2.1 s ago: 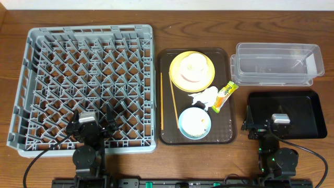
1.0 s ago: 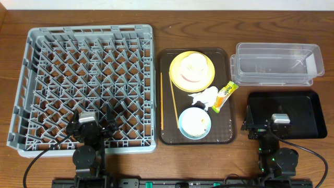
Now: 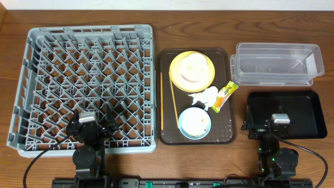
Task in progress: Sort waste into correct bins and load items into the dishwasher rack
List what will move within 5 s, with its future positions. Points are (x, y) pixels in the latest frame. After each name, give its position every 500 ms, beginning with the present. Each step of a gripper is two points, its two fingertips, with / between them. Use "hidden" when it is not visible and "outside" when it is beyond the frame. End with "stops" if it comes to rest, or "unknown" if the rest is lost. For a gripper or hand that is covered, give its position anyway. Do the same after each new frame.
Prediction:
left gripper: (76, 110)/(109, 105) (76, 110)/(109, 105) (76, 110)/(109, 105) (82, 109)/(113, 105) (95, 111)/(122, 108) (105, 113)/(127, 111) (117, 103)/(129, 109) (118, 103)/(127, 110) (137, 101)/(144, 113) (159, 97)/(171, 109) (170, 89)/(186, 102)

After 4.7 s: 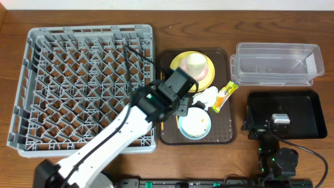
wooden chopstick: (174, 100) (174, 100) (174, 100) (174, 100) (174, 100) (174, 100) (174, 100) (174, 100) (174, 100) (174, 100) (175, 112)
left gripper: (168, 94)/(184, 105) (171, 86)/(187, 99) (170, 84)/(186, 97) (170, 84)/(185, 96) (170, 85)/(185, 97) (170, 86)/(186, 97) (169, 86)/(186, 98) (169, 87)/(185, 98) (167, 91)/(182, 100) (168, 93)/(181, 100) (166, 88)/(180, 95)

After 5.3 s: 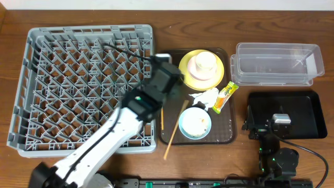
blue bowl with rice: (195, 123) (195, 123) (198, 124) (205, 124) (209, 124) stops
left gripper: (163, 81)/(176, 88) (152, 93)/(165, 100) (158, 105)/(172, 113) (168, 114)/(185, 122) (171, 118)/(189, 127) (168, 122)/(183, 129) (165, 124)/(179, 131) (166, 125)/(179, 131) (167, 126)/(179, 132) (170, 128)/(178, 132) (173, 127)/(177, 129)

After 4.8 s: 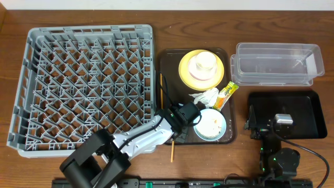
wooden chopstick: (174, 131) (176, 125) (144, 80) (144, 85) (144, 90) (144, 92) stops
left gripper: (172, 130)/(176, 131) (174, 124)/(178, 126) (142, 84)/(146, 84) (142, 85)/(146, 86) (140, 84)/(148, 86) (144, 88)/(156, 92) (161, 101)/(173, 108) (167, 101)/(180, 109) stops

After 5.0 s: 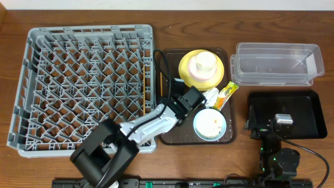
wooden chopstick: (162, 101) (164, 101) (167, 100) (172, 100) (174, 98) (165, 83) (141, 85) (141, 92) stops
left gripper: (168, 101)/(181, 110) (164, 97)/(177, 104) (165, 95)/(176, 101) (170, 97)/(178, 101) (172, 95)/(176, 97) (163, 84)/(168, 85) (139, 85)/(143, 86) (139, 88)/(146, 89) (139, 87)/(154, 92) (151, 65)/(171, 74) (192, 46)/(213, 53)

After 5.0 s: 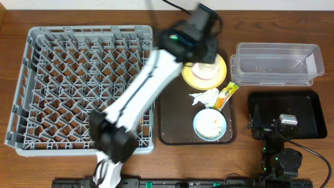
white cup: (208, 61) (208, 61) (208, 61) (208, 61) (208, 61) hidden hidden hidden hidden hidden (147, 53)
left gripper: (192, 46)/(213, 53) (198, 50)/(218, 61) (204, 55)/(223, 69) (205, 55)/(224, 70) (205, 53)/(223, 69) (200, 54)/(219, 68) (199, 56)/(216, 70) (199, 56)/(215, 70) (191, 33)/(208, 44) (171, 32)/(179, 44) (148, 39)/(145, 52)

